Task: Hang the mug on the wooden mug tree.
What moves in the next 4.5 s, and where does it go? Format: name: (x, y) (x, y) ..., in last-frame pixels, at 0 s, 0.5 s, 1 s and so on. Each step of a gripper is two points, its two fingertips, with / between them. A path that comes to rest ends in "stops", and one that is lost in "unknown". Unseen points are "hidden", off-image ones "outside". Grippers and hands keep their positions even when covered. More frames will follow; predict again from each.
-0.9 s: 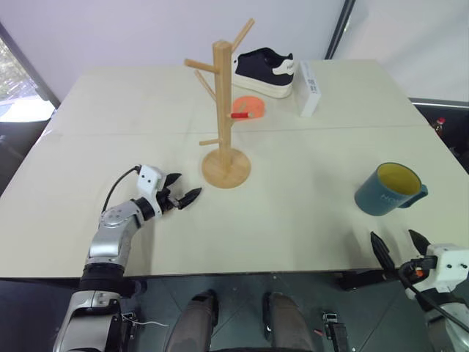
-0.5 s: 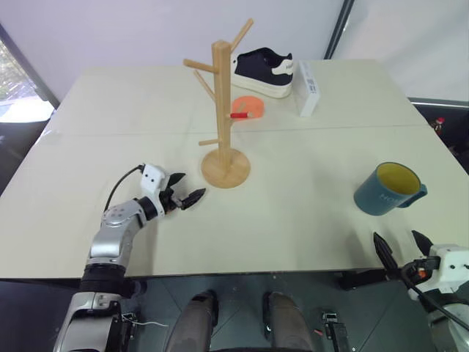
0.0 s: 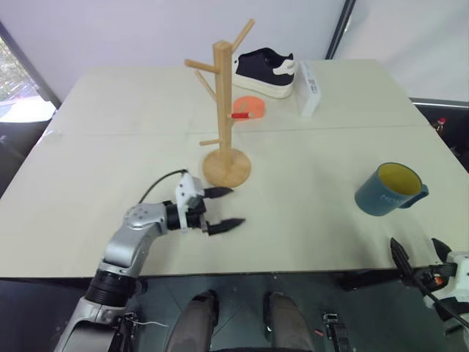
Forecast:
teal mug with yellow interior: (390, 189) (390, 189) (390, 189) (375, 188) (317, 171) (271, 151) (249, 139) (239, 139) stops
left gripper: (234, 190)/(245, 219) (259, 203)/(267, 239) (256, 202)/(265, 238) (248, 194)/(258, 227) (211, 166)/(227, 192) (187, 144)/(207, 169) (181, 139)/(202, 163) (180, 137)/(200, 162) (179, 138)/(200, 161) (175, 138)/(196, 161)
right gripper: (391, 238)/(432, 238) (407, 210)/(448, 210) (395, 202)/(432, 196) (391, 189)/(401, 184) (335, 156)/(340, 149) (282, 128)/(287, 122) (260, 114)/(264, 109) (248, 116)/(252, 110) (251, 116)/(260, 94) (261, 112)/(273, 84)

